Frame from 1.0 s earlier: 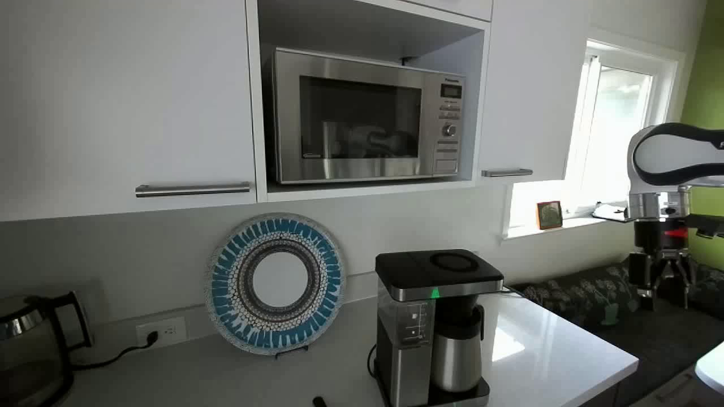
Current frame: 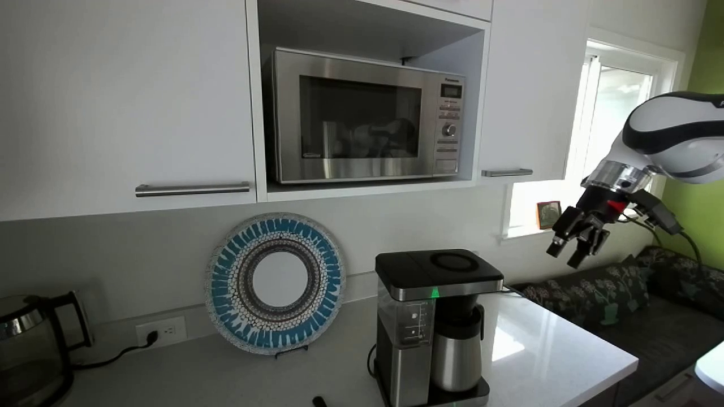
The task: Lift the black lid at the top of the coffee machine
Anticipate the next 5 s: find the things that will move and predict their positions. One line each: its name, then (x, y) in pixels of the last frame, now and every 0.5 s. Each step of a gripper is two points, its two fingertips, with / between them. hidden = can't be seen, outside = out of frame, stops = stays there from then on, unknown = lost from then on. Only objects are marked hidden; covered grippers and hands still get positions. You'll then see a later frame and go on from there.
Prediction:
black coffee machine lid: (454, 265) (454, 265) (454, 265) (454, 265) (454, 265) (454, 265) (454, 265) (454, 263) (455, 259) (453, 246) (443, 236)
gripper: (575, 269)/(555, 259) (539, 263)/(527, 248) (539, 261)/(527, 246) (524, 260)/(511, 242) (509, 265)/(497, 247) (495, 269)/(485, 249) (486, 268)/(476, 246) (485, 265)/(475, 242) (481, 257)/(471, 234) (468, 240)/(456, 215) (456, 221)/(443, 201)

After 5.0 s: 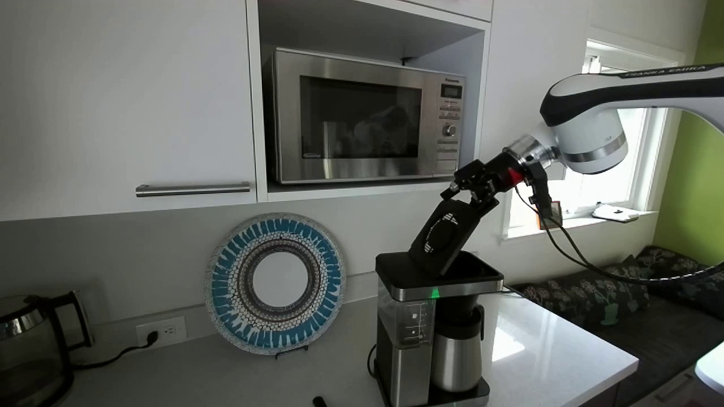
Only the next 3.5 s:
black coffee machine lid: (443, 236) (433, 232) (428, 231) (421, 230) (412, 231) stops
gripper: (456, 221)/(443, 201) (438, 208)/(425, 191) (428, 199)/(415, 183) (420, 205)/(406, 189) (418, 202)/(404, 186) (444, 188)/(429, 177) (488, 174)/(473, 170) (512, 164)/(498, 160)

